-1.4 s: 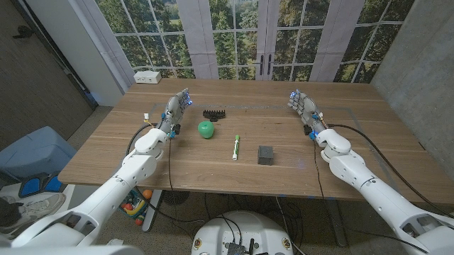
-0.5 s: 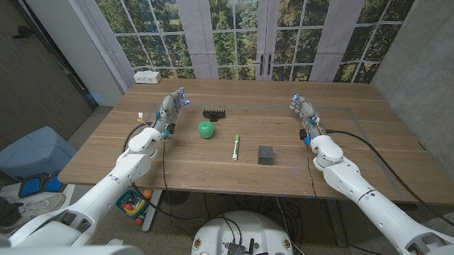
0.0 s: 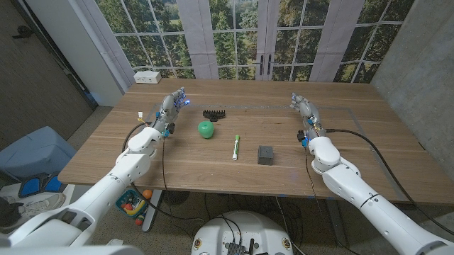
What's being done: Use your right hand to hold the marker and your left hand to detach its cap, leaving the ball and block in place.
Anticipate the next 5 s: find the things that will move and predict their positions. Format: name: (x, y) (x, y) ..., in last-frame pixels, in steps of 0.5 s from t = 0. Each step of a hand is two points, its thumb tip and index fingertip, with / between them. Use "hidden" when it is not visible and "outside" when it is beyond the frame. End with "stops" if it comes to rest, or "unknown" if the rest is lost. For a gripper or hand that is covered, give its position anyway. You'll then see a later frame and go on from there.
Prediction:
right hand: (293, 99)/(293, 94) (289, 100)/(288, 95) (286, 100)/(282, 96) (282, 101)/(277, 97) (276, 104)/(274, 99) (270, 107)/(270, 101) (262, 110)/(265, 104) (253, 116)/(259, 109) (244, 121)/(252, 114) (239, 127)/(248, 119) (234, 132)/(245, 124)

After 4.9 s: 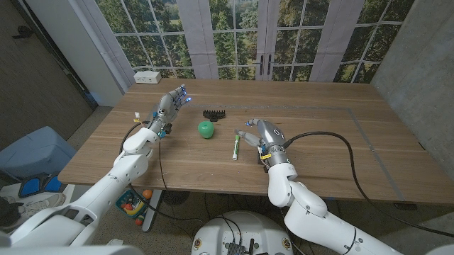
white and green marker: (236, 149) (236, 149) (236, 149) (236, 149) (236, 149) (236, 149) (236, 149) (238, 148) (241, 147) (245, 144) (246, 143)
right hand: (235, 131)/(245, 123) (233, 135)/(243, 127) (231, 139)/(241, 130) (229, 143)/(239, 133) (229, 146)/(239, 136) (229, 148)/(238, 139) (231, 150)/(238, 142) (233, 153)/(240, 145) (237, 152)/(243, 146) (241, 150)/(245, 144) (243, 148)/(246, 142)

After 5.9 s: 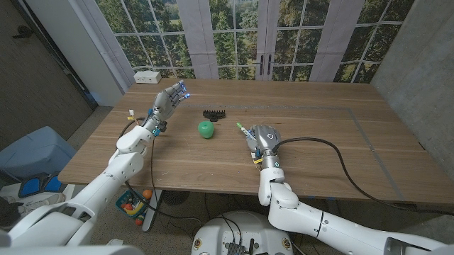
white and green marker: (248, 133) (247, 127) (246, 122) (243, 119) (241, 115) (239, 113) (237, 112) (235, 111) stops
green marker cap: (239, 125) (237, 119) (235, 112) (232, 110) (230, 107) (227, 105) (225, 103) (223, 102) stops
left hand: (189, 95)/(182, 81) (192, 96)/(187, 80) (194, 96)/(191, 80) (197, 96)/(197, 81) (201, 96)/(203, 82) (206, 97)/(209, 84) (211, 98)/(214, 86) (215, 99)/(219, 88) (218, 101)/(222, 90) (219, 101)/(223, 92) (219, 101)/(223, 96)
right hand: (247, 137)/(250, 132) (246, 131)/(249, 125) (245, 125)/(248, 118) (242, 122)/(245, 115) (240, 119)/(242, 112) (239, 117)/(240, 110) (237, 116)/(238, 108) (235, 115)/(237, 107) (234, 114)/(236, 107) stops

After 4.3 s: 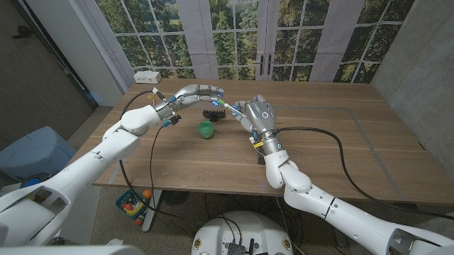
white and green marker: (234, 110) (234, 109) (233, 108) (233, 106) (239, 103) (243, 103) (245, 104) (247, 106) (248, 112) (250, 117) (251, 122)
green marker cap: (221, 102) (220, 102) (219, 103) (218, 101) (213, 94) (208, 89) (204, 89) (206, 94) (209, 105) (212, 115) (215, 125)
left hand: (219, 101)/(223, 91) (219, 101)/(223, 94) (219, 102)/(223, 98) (218, 101)/(223, 99) (214, 94)/(217, 91) (209, 89)/(212, 86) (205, 90)/(209, 86) (206, 96)/(210, 92) (209, 106)/(214, 102) (213, 117)/(218, 112) (215, 127)/(220, 122)
right hand: (233, 113)/(235, 106) (233, 113)/(234, 105) (233, 112)/(234, 104) (233, 109)/(234, 102) (238, 106)/(240, 99) (243, 106)/(244, 99) (245, 107)/(246, 100) (246, 109)/(248, 103) (248, 114)/(249, 109) (250, 120)/(250, 114) (250, 124)/(252, 119)

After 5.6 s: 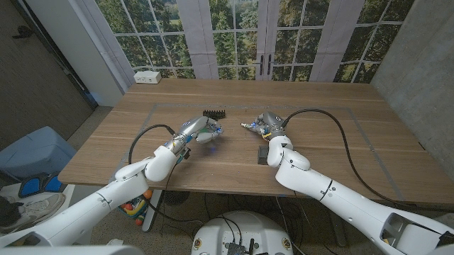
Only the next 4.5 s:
white and green marker: (251, 127) (252, 131) (251, 136) (251, 141) (249, 146) (246, 150) stops
green marker cap: (218, 133) (220, 137) (224, 141) (228, 145) stops
left hand: (218, 135)/(221, 130) (221, 139)/(225, 134) (224, 139)/(226, 129) (226, 139)/(228, 124) (226, 132)/(227, 116) (225, 120)/(224, 105) (218, 107)/(217, 94) (208, 94)/(209, 84) (204, 92)/(201, 77) (198, 90)/(193, 75)
right hand: (250, 129)/(253, 125) (250, 132)/(253, 127) (251, 132)/(254, 126) (251, 132)/(255, 125) (250, 129)/(256, 122) (249, 123)/(258, 117) (252, 113)/(258, 112) (259, 106)/(264, 108) (268, 102)/(271, 98) (278, 98)/(283, 94)

